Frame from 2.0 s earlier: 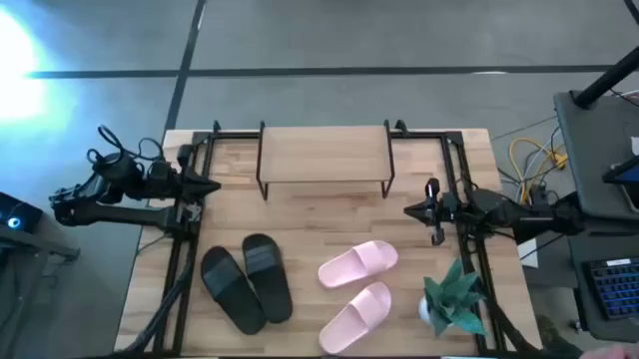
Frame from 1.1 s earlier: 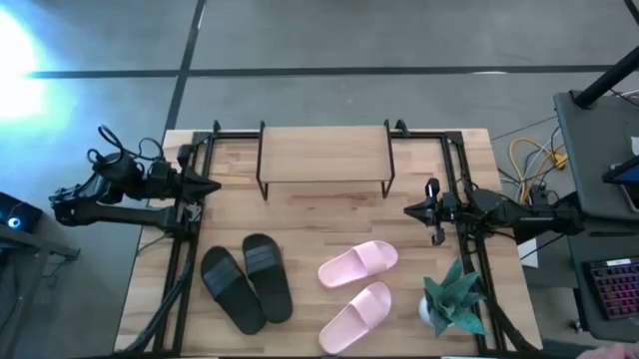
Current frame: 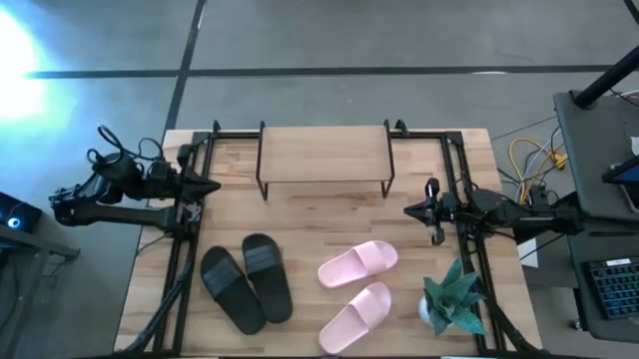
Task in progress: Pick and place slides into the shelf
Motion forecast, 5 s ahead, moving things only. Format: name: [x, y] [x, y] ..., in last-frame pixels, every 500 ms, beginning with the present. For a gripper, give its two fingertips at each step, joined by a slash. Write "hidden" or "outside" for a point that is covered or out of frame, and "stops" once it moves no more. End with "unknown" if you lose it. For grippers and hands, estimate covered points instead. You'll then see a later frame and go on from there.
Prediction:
robot's right gripper: [404, 211]/[404, 210] [404, 211]/[404, 210] [404, 211]/[404, 210] [405, 210]/[405, 209] [405, 210]/[405, 209] [429, 193]/[429, 192] [436, 190]/[435, 189] [427, 187]/[427, 186] [410, 193]/[410, 192] stops

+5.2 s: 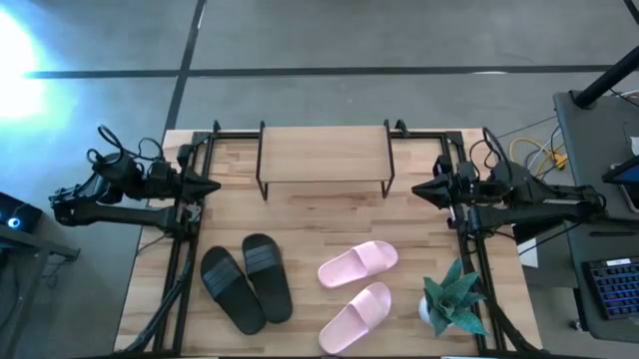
robot's right gripper: [411, 191]/[411, 190] [415, 188]/[414, 187] [419, 186]/[418, 185] [420, 188]/[418, 182] [420, 187]/[418, 181] [418, 192]/[416, 187] [417, 193]/[416, 188] [423, 191]/[422, 186] [418, 197]/[418, 192] [427, 196]/[426, 191] [460, 204]/[455, 199]

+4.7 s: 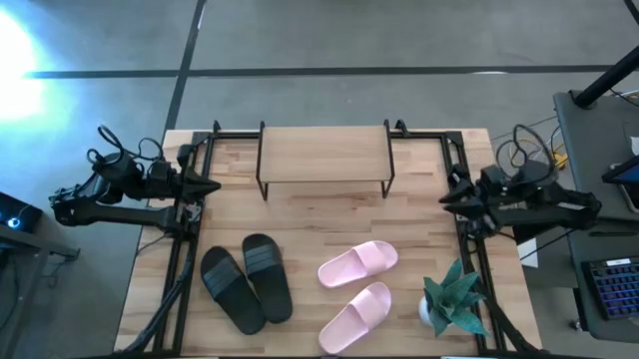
pink slide sandal: [357, 263] [357, 263] [357, 263] [357, 263] [357, 263] [357, 263] [357, 263] [351, 262] [341, 260] [330, 226] [319, 185]
robot's right gripper: [444, 208]/[440, 203] [477, 187]/[471, 183] [422, 179]/[419, 176] [368, 190]/[375, 183] [358, 230]/[373, 222] [347, 270]/[363, 263] [355, 269]/[369, 263] [370, 263]/[381, 259] [366, 251]/[367, 251] [324, 216]/[324, 216] [318, 152]/[318, 151]

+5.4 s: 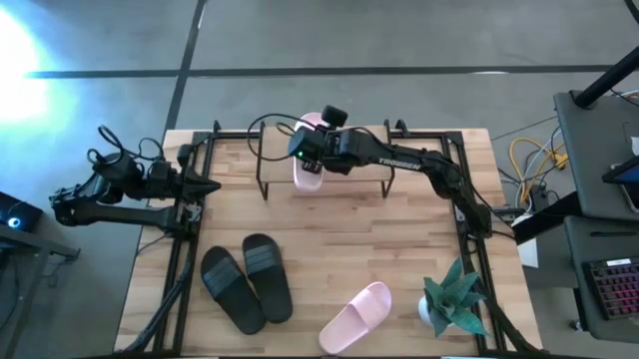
pink slide sandal: [355, 318] [355, 318] [355, 318] [355, 318] [355, 318] [355, 318] [355, 318] [355, 318] [356, 318] [355, 316] [346, 297]
robot's right gripper: [316, 130]/[316, 130] [318, 131]/[318, 131] [319, 130]/[322, 124] [314, 142]/[318, 133] [309, 160]/[315, 150] [345, 246]/[353, 238] [368, 293]/[378, 287] [350, 318]/[360, 310] [357, 317]/[365, 309] [355, 308]/[359, 304] [357, 294]/[357, 293]

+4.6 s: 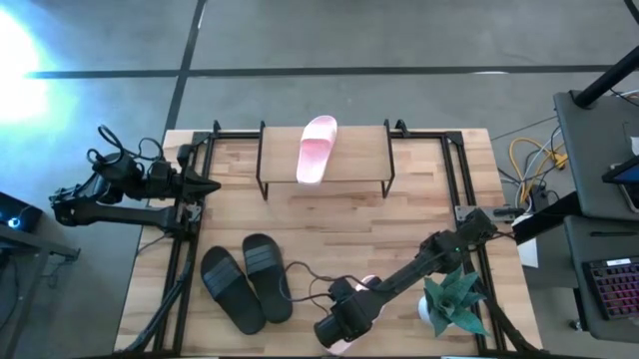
pink slide sandal: [354, 315] [344, 292] [333, 269] [327, 228] [337, 168] [348, 147] [346, 145] [338, 146] stops
robot's right gripper: [356, 306]/[358, 304] [354, 287]/[354, 287] [341, 261]/[342, 261] [334, 218]/[334, 218] [342, 161]/[342, 161] [354, 133]/[354, 133] [348, 133]/[348, 133] [338, 134]/[338, 133] [342, 143]/[346, 135] [323, 188]/[327, 180] [309, 203]/[309, 202]

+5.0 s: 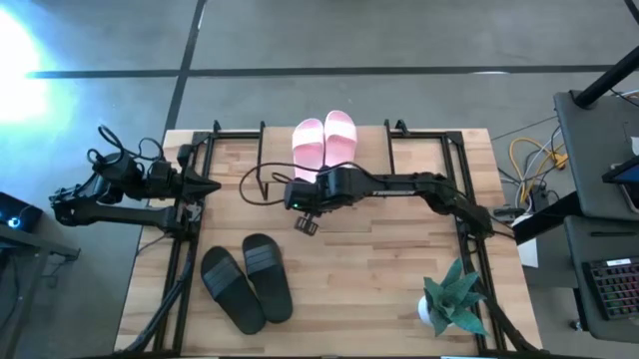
robot's left gripper: [221, 187]/[221, 187] [220, 187]/[220, 187] [221, 187]/[221, 187] [221, 187]/[221, 187] [221, 187]/[221, 187] [218, 181]/[218, 181] [216, 186]/[216, 186] [233, 205]/[233, 205] [240, 201]/[240, 201] [256, 199]/[256, 199] [262, 194]/[262, 194]
robot's right gripper: [309, 203]/[309, 202] [307, 188]/[307, 188] [300, 199]/[300, 199] [289, 243]/[292, 234] [276, 249]/[282, 235] [265, 245]/[274, 236] [264, 247]/[270, 234] [260, 268]/[263, 256] [314, 221]/[313, 211] [361, 209]/[360, 200] [362, 211]/[360, 201]

